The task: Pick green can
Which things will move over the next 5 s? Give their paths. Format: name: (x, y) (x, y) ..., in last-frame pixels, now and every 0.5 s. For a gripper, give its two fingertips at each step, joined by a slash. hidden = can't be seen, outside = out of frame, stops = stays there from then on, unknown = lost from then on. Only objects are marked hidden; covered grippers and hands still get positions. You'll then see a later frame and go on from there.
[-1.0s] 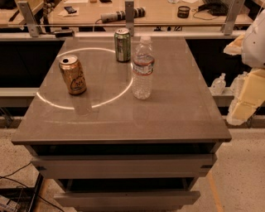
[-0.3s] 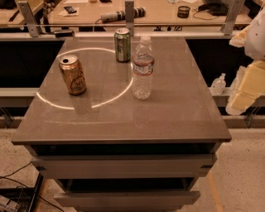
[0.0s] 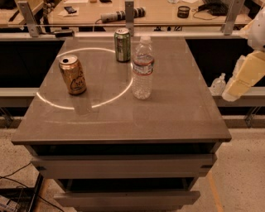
robot gripper with yellow fingers: (227, 97)/(241, 34) (219, 75)/(238, 40) (206, 59)/(223, 39) (191, 45)/(201, 34) (172, 39)/(178, 30) (160, 39)/(166, 29) (157, 41)/(161, 31) (146, 46)/(151, 34) (135, 49)/(141, 36) (127, 55)/(132, 40) (120, 60)/(125, 43)

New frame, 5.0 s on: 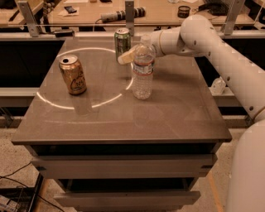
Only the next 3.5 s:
green soda can: (123, 45) (123, 45) (123, 45) (123, 44) (125, 42) (123, 38) (124, 26) (125, 12)
robot gripper with yellow fingers: (120, 60)/(125, 43) (116, 58)/(120, 42) (115, 55)/(119, 40) (116, 51)/(119, 39) (119, 47)/(120, 40) (118, 42)/(119, 35) (118, 30)/(119, 24) (119, 14)/(120, 10)

